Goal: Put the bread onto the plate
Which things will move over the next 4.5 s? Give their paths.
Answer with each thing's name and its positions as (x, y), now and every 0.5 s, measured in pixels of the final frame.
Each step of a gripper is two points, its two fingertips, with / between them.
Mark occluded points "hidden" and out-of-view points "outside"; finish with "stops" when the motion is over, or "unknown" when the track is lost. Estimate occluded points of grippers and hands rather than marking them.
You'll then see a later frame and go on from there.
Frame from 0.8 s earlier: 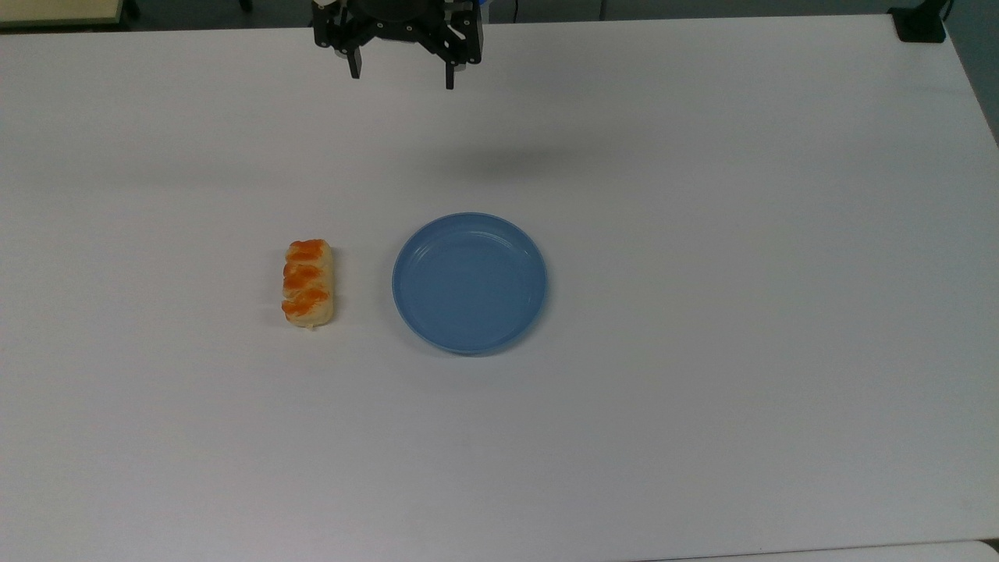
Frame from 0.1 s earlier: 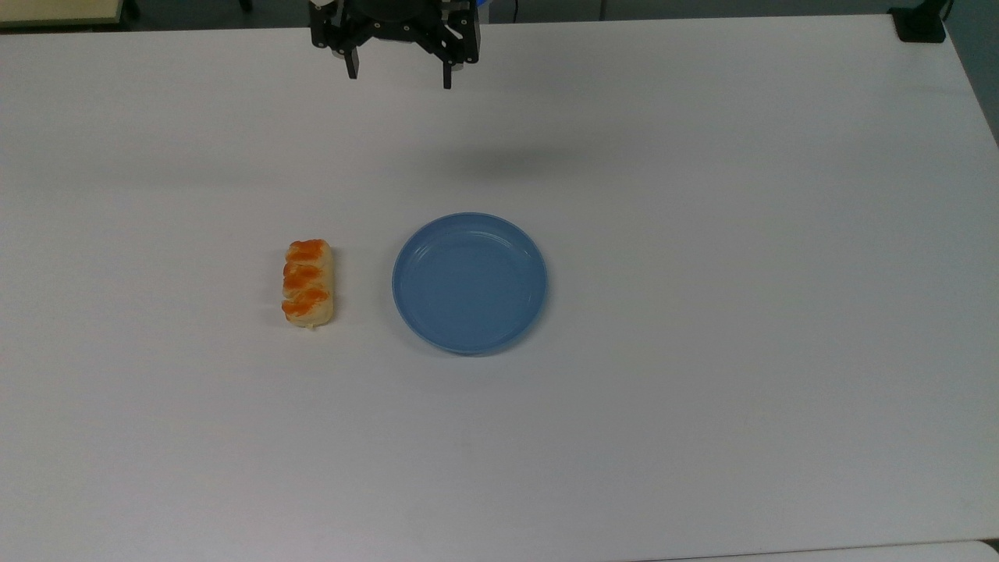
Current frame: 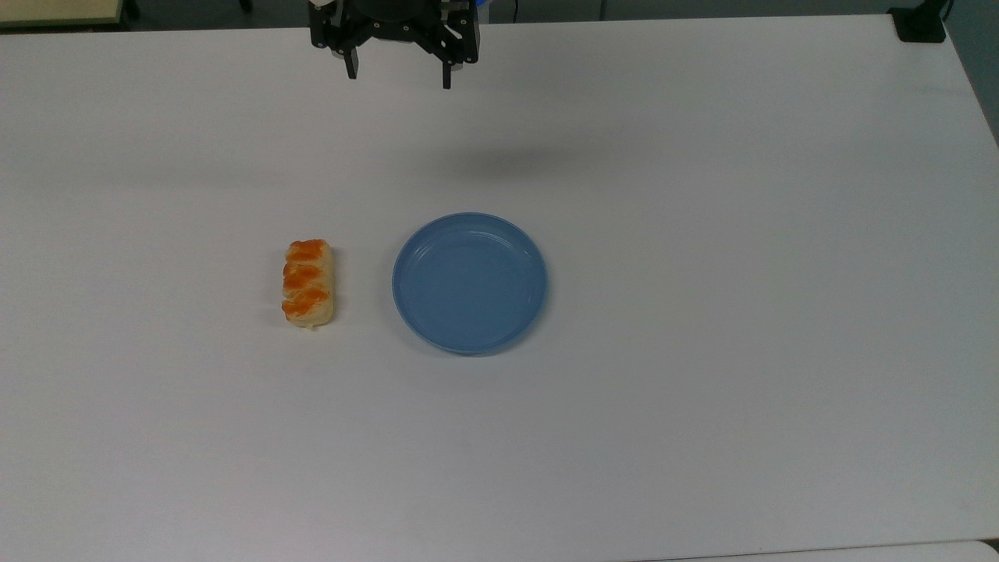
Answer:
toasted bread: (309, 284) (309, 284) (309, 284) (307, 289) (303, 293) (292, 296) (382, 286) (456, 282) (459, 289) (451, 289)
gripper: (356, 71)/(442, 79) (292, 91)/(377, 94) (249, 236)/(322, 242) (259, 268)/(328, 271) (268, 283)/(321, 286) (282, 289)/(305, 290) (345, 269)/(368, 268) (468, 268)/(491, 268) (435, 276)/(484, 276) (413, 224)/(489, 227)

